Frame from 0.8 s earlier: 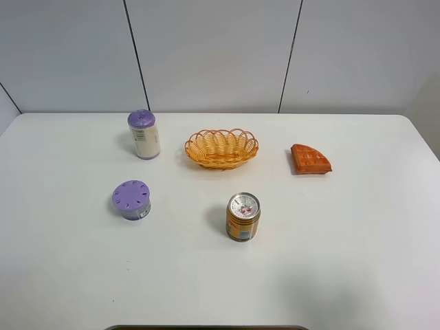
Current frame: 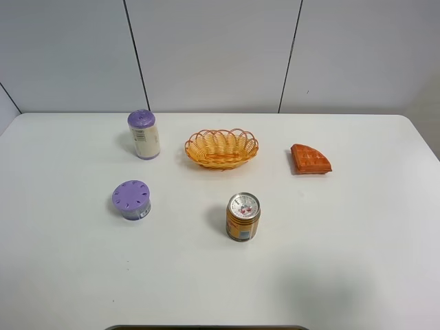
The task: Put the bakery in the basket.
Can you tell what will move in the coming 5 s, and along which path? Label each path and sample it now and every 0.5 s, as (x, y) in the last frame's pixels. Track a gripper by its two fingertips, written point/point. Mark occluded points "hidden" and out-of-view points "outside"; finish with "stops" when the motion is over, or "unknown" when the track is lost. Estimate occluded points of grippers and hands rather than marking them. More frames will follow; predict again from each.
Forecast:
orange-brown waffle wedge: (310, 160) (310, 160) (310, 160) (310, 160) (310, 160) (310, 160) (310, 160) (310, 160) (310, 160) (310, 161) (313, 142)
black robot gripper: outside outside (400, 145)/(438, 138) (355, 135)/(410, 128) (320, 139)/(365, 134) (299, 153)/(340, 149) (292, 156)/(331, 153) (291, 165)/(326, 161) (294, 168)/(326, 162) (294, 168)/(326, 162) (295, 149)/(330, 144)

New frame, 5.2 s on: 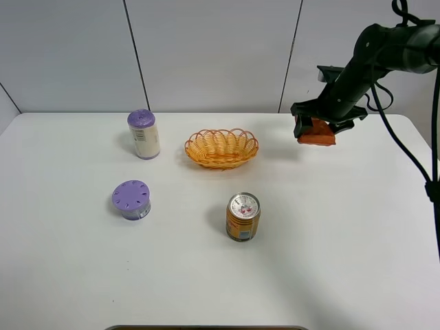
orange-brown waffle wedge: (314, 131) (272, 124) (247, 127) (229, 131) (228, 147) stops
black robot gripper: (296, 138)/(333, 133) (253, 131)/(288, 127) (231, 136)/(264, 131) (214, 140)/(246, 134) (210, 145)/(249, 138) (222, 134)/(264, 126) (251, 109)/(299, 99) outside outside outside outside

